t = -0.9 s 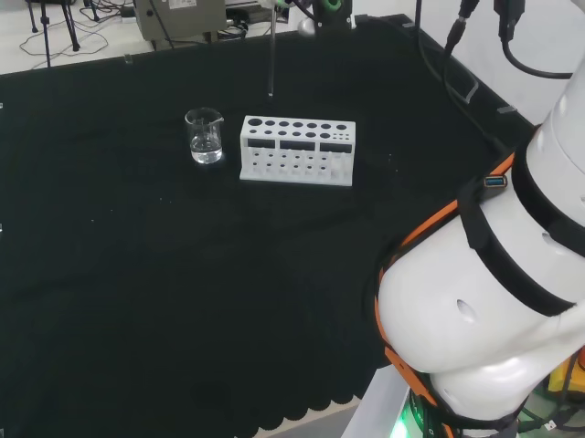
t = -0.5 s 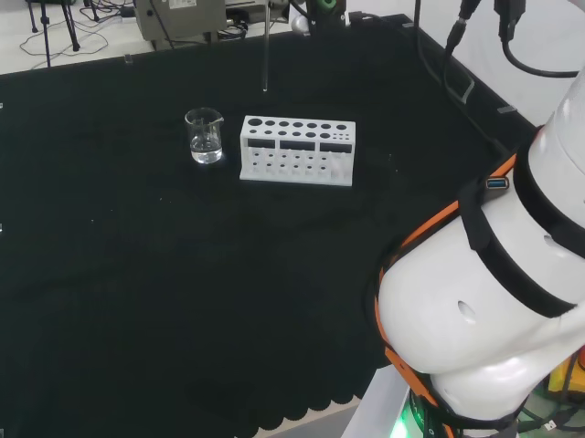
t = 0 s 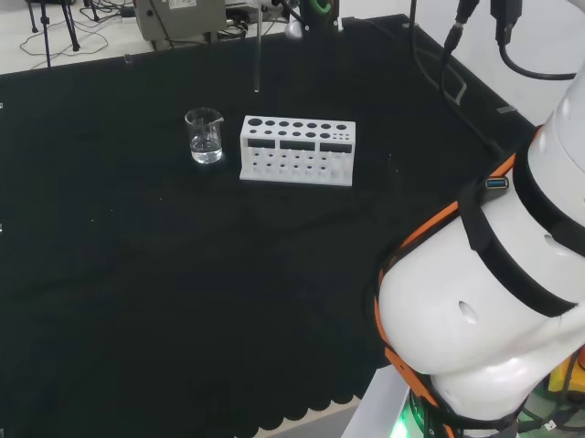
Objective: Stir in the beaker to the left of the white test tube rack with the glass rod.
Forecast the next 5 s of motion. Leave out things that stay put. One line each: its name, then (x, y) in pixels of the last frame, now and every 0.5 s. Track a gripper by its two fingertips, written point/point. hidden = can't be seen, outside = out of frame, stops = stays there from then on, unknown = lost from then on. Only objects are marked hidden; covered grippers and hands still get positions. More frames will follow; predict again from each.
glass rod: (259, 35) (229, 32) (206, 46) (197, 59) (201, 69) (204, 77) (213, 84) (216, 88) (208, 101) (195, 94) (193, 88)
robot gripper: (258, 4)/(261, 0) outside (203, 15)/(207, 9) (195, 25)/(198, 19) (199, 32)/(202, 26) (202, 39)/(206, 33) (211, 46)/(214, 40) (213, 50)/(217, 45) (207, 64)/(209, 58) (191, 56)/(194, 51) (188, 51)/(191, 45)

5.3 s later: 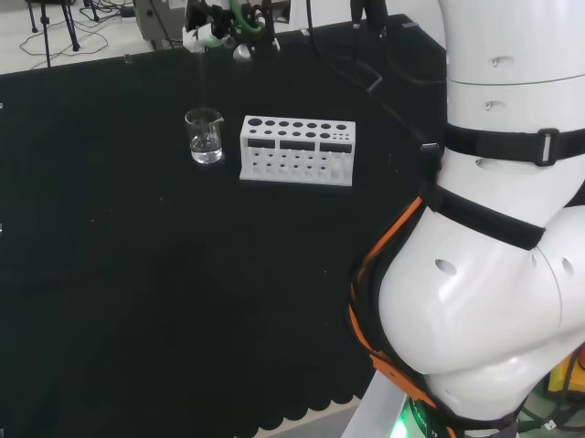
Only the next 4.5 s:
glass rod: (202, 87) (195, 90) (188, 93) (201, 91) (210, 90) (208, 100) (197, 91) (190, 81) (197, 83) (202, 83)
robot gripper: (197, 49)/(201, 44) (190, 52)/(194, 47) (183, 56)/(186, 50) (196, 54)/(199, 49) (205, 53)/(209, 47) (204, 64)/(208, 58) (192, 54)/(195, 48) (184, 43)/(188, 38) (191, 45)/(195, 39) (197, 45)/(200, 39)

